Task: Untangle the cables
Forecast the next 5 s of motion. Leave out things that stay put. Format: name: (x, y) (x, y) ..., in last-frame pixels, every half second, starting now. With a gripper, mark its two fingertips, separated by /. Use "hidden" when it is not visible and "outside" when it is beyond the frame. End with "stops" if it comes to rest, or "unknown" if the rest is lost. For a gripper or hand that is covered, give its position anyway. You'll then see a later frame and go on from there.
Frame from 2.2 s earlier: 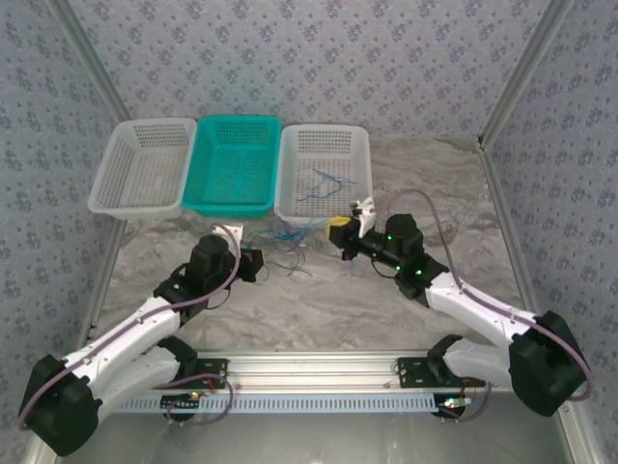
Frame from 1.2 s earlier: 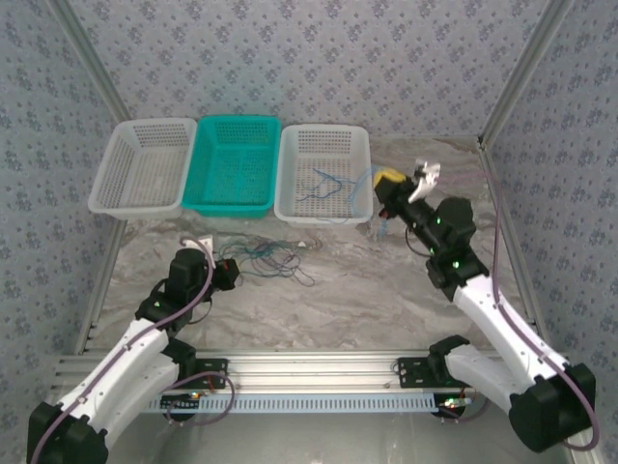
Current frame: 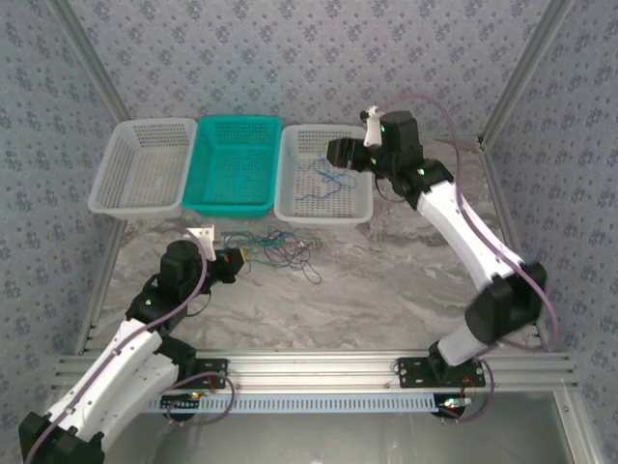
thin dark cable: (286, 249) (287, 243) (287, 236) (311, 223) (351, 198) (317, 166) (278, 152) (231, 164) (241, 190) (246, 184) (246, 184)
thin dark cable: (295, 257) (287, 260) (278, 262) (264, 269) (245, 279) (247, 279) (248, 278) (251, 278) (251, 278) (255, 274) (275, 264)
thin dark cable: (271, 251) (267, 251) (262, 251) (254, 252) (243, 255) (250, 256) (257, 257) (261, 257) (261, 257) (268, 257) (288, 256)
green cable: (259, 244) (257, 241) (254, 238) (248, 239) (238, 244) (243, 247) (246, 249) (247, 249) (247, 249) (257, 243) (278, 244)
green cable: (265, 252) (261, 249) (258, 246) (249, 246) (237, 250) (243, 253) (246, 255) (247, 256) (247, 256) (256, 251) (276, 252)
robot's left gripper: (242, 251)/(242, 251) (256, 247)/(256, 247) (255, 240)/(255, 240) (222, 247)/(222, 247) (206, 263)/(206, 263) (214, 264)/(214, 264) (225, 259)/(225, 259) (226, 261)/(226, 261) (226, 262)/(226, 262) (235, 251)/(235, 251) (258, 245)/(258, 245)
robot's right gripper: (329, 148)/(352, 150) (290, 233)/(308, 215) (297, 229)/(298, 229) (334, 200)/(334, 200) (394, 173)/(395, 173) (380, 93)/(381, 93) (279, 78)/(279, 77) (237, 114)/(238, 113) (234, 164)/(252, 156) (280, 187)/(299, 172) (279, 219)/(293, 209)

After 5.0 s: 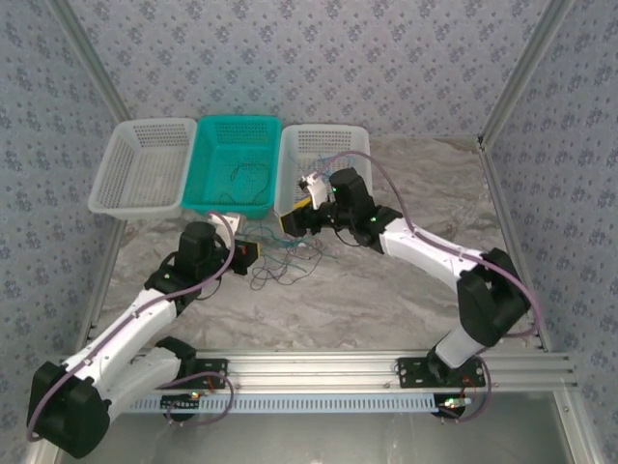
thin dark cable: (275, 264) (286, 251) (298, 237) (309, 224) (369, 221) (394, 212) (458, 195) (435, 159) (364, 108) (286, 55) (272, 98)
thin dark cable: (288, 256) (289, 254) (290, 252) (292, 250) (298, 238) (287, 237) (245, 250) (239, 257) (247, 260) (255, 262) (255, 261)
green cable: (278, 244) (278, 241) (277, 239) (277, 237) (275, 235) (252, 235) (208, 239) (223, 241) (237, 242) (246, 243) (247, 241)
green cable: (276, 252) (276, 250) (275, 247) (274, 245) (272, 245) (250, 246) (206, 248) (220, 249) (235, 251) (245, 252) (246, 250)
robot's left gripper: (258, 245)/(258, 245) (258, 241)/(258, 241) (252, 239)/(252, 240) (253, 239)/(253, 239) (252, 239)/(252, 239) (233, 244)/(233, 244) (183, 259)/(183, 259) (200, 257)/(200, 257) (215, 254)/(215, 254) (228, 255)/(229, 255) (226, 253)/(227, 253)
robot's right gripper: (280, 219)/(294, 209) (277, 216)/(277, 215) (313, 200)/(313, 200) (356, 188)/(357, 188) (423, 178)/(424, 178) (466, 179)/(466, 179) (502, 170)/(503, 171) (459, 132)/(460, 132) (405, 38)/(406, 38) (300, 13)/(301, 13) (232, 92)/(233, 92)

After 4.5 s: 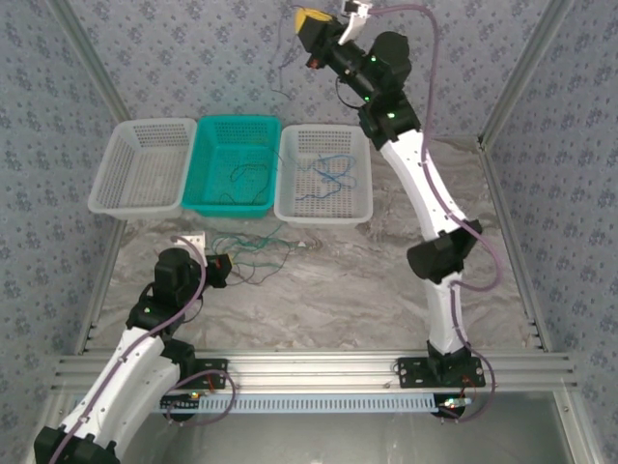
thin dark cable: (286, 55) (272, 98) (258, 141) (244, 185) stops
thin dark cable: (255, 262) (255, 261) (255, 260) (255, 259) (274, 258) (294, 257) (298, 256) (302, 252) (301, 252) (299, 251) (302, 258)
green cable: (246, 243) (247, 241) (248, 240) (249, 239) (269, 240) (290, 242) (288, 232) (291, 224) (289, 222) (289, 221) (284, 226)
green cable: (245, 252) (246, 250) (246, 248) (246, 246) (268, 248) (290, 249) (291, 241) (296, 235) (295, 233) (295, 231) (293, 237)
robot's left gripper: (228, 255)/(229, 255) (226, 253)/(227, 253) (226, 256)/(226, 256) (228, 246)/(228, 246) (245, 243)/(245, 243) (271, 237)/(271, 237) (248, 232)/(265, 239) (245, 236)/(250, 226) (263, 234)/(261, 215) (274, 215)/(274, 215) (237, 200)/(237, 200)
robot's right gripper: (299, 13)/(300, 13) (232, 94)/(232, 94) (236, 170)/(250, 165) (243, 124)/(264, 112) (295, 206)/(313, 188) (280, 234)/(285, 223) (292, 216)/(293, 215) (294, 209)/(294, 209) (291, 207)/(292, 207) (290, 205)/(290, 205) (295, 223)/(296, 222)

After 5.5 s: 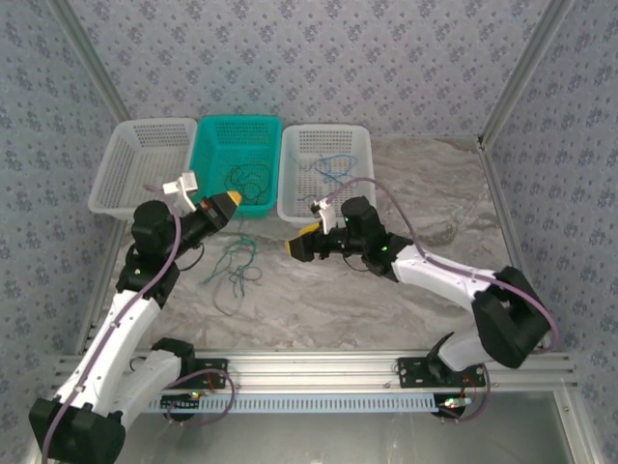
thin dark cable: (237, 281) (247, 276) (258, 272) (267, 267) (274, 264) (278, 268) (272, 263) (296, 231) (349, 211) (404, 216) (346, 196)
green cable: (237, 257) (252, 257) (268, 258) (279, 256) (284, 253) (282, 258) (260, 253) (233, 256) (215, 258) (218, 257) (224, 259)
green cable: (232, 261) (250, 262) (268, 264) (280, 263) (283, 259) (281, 263) (260, 261) (232, 262) (213, 263) (217, 262) (221, 265)
robot's left gripper: (238, 195)/(238, 195) (246, 201)/(246, 201) (231, 207)/(240, 202) (233, 238)/(245, 227) (264, 248)/(280, 254) (272, 240)/(288, 255) (261, 231)/(262, 232) (213, 240)/(213, 240) (199, 243)/(199, 243) (201, 245)/(202, 245) (212, 245)/(213, 245)
robot's right gripper: (286, 244)/(299, 234) (250, 222)/(259, 208) (245, 227)/(245, 226) (257, 220)/(258, 220) (262, 216)/(262, 215) (258, 222)/(258, 221) (267, 215)/(267, 214) (342, 187)/(342, 186) (422, 170)/(422, 170) (415, 159)/(415, 159) (366, 84)/(367, 84)

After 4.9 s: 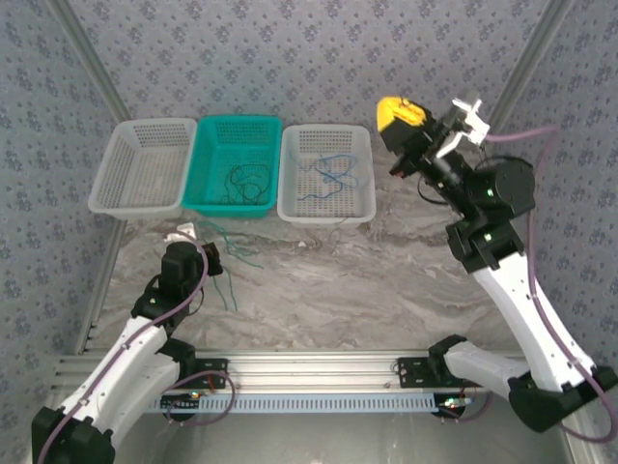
thin dark cable: (353, 197) (314, 193) (275, 188) (236, 184) (240, 182) stops
green cable: (224, 258) (225, 263) (226, 267) (227, 272) (227, 272) (246, 262) (267, 256) (276, 246) (277, 234) (278, 223) (277, 225)
green cable: (221, 264) (222, 268) (224, 272) (225, 276) (225, 276) (244, 267) (264, 259) (275, 250) (279, 238) (284, 227) (283, 229)
robot's left gripper: (210, 245)/(211, 245) (216, 251)/(217, 251) (216, 254)/(217, 254) (215, 258)/(215, 258) (215, 260)/(216, 260) (235, 245)/(236, 245) (273, 235)/(274, 236) (261, 229)/(275, 234) (244, 233)/(256, 223) (257, 224)/(269, 218) (275, 215)/(279, 216)
robot's right gripper: (380, 103)/(381, 103) (281, 14)/(281, 14) (239, 37)/(240, 37) (238, 168)/(238, 168) (234, 149)/(261, 149) (294, 176)/(322, 164) (280, 239)/(301, 232) (286, 231)/(286, 231) (298, 214)/(299, 214) (298, 213)/(298, 214) (290, 216)/(290, 216)

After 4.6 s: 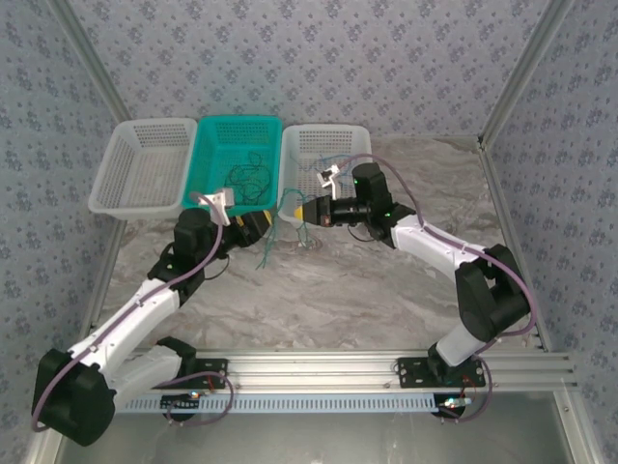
green cable: (278, 220) (277, 226) (275, 232) (274, 235) (272, 235) (270, 235) (247, 225) (190, 181) (156, 166) (148, 181) (152, 182)
green cable: (285, 225) (283, 230) (280, 236) (279, 239) (280, 239) (281, 240) (271, 230) (213, 242) (186, 254) (195, 254) (195, 254)
robot's left gripper: (256, 218)/(269, 215) (275, 215)/(279, 216) (272, 209)/(283, 215) (274, 210)/(278, 212) (277, 214)/(277, 214) (254, 212)/(254, 212) (215, 191)/(215, 191) (132, 143)/(132, 143) (106, 138)/(106, 138) (97, 150)/(118, 136) (175, 197)/(199, 187)
robot's right gripper: (295, 214)/(296, 214) (289, 217)/(290, 217) (287, 220)/(287, 220) (283, 225)/(284, 225) (283, 221)/(284, 221) (296, 228)/(297, 228) (298, 222)/(298, 222) (324, 235)/(325, 235) (323, 236)/(325, 237) (323, 229)/(325, 230) (319, 223)/(326, 224)

